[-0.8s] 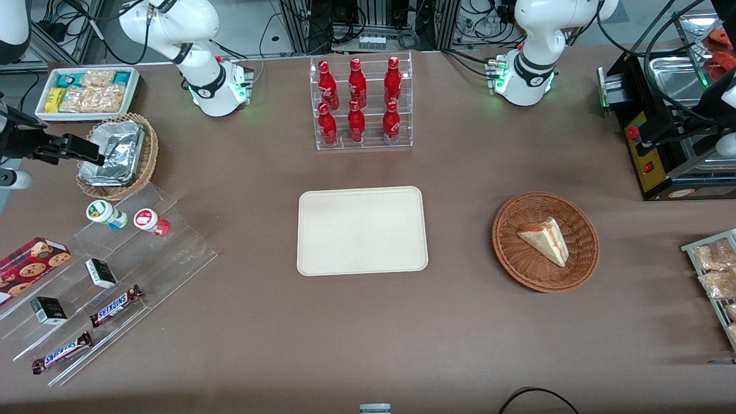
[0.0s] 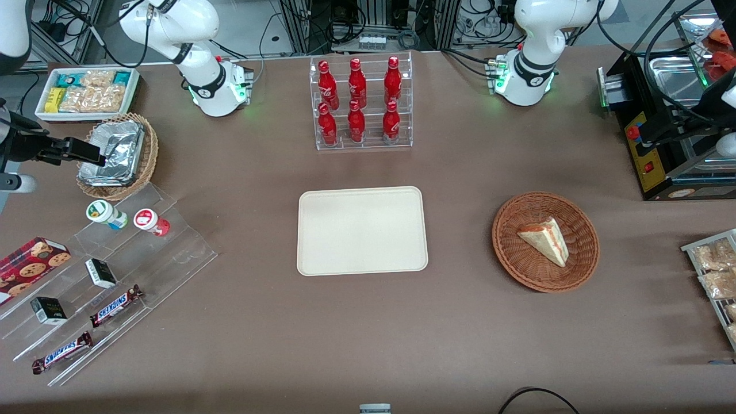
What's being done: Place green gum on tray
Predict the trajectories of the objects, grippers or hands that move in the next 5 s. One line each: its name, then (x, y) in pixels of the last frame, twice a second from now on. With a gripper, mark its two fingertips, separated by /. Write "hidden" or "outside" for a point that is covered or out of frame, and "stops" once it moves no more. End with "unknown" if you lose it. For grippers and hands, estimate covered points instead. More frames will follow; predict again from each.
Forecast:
green and white gum bottle: (106, 214) (106, 214) (106, 214) (106, 214) (106, 214) (106, 214) (106, 214) (102, 212) (91, 197) (104, 174) (183, 166)
gripper: (63, 161)/(104, 162) (60, 184)/(98, 176) (61, 193)/(99, 177) (70, 208)/(107, 193) (76, 215)/(111, 200) (80, 218)/(114, 203) (84, 220)/(116, 206) (91, 219)/(112, 210) (63, 199)/(86, 188) (80, 176)/(103, 165) (165, 158)/(189, 150)

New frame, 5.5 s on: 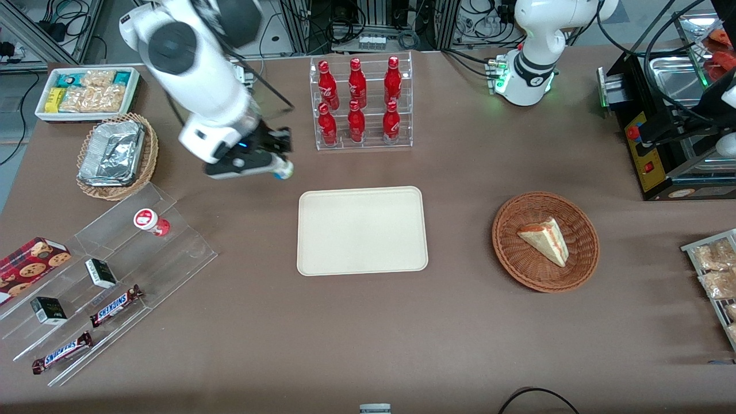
green and white gum bottle: (274, 166) (310, 195) (320, 206) (336, 211) (353, 212) (359, 213) stops
gripper: (262, 162)/(286, 158) (295, 191)/(317, 188) (307, 200)/(328, 198) (319, 211)/(339, 211) (339, 211)/(358, 212) (345, 213)/(364, 214) (350, 210)/(369, 211) (341, 215)/(371, 217) (302, 194)/(337, 196) (207, 165)/(246, 164) (127, 171)/(166, 169)

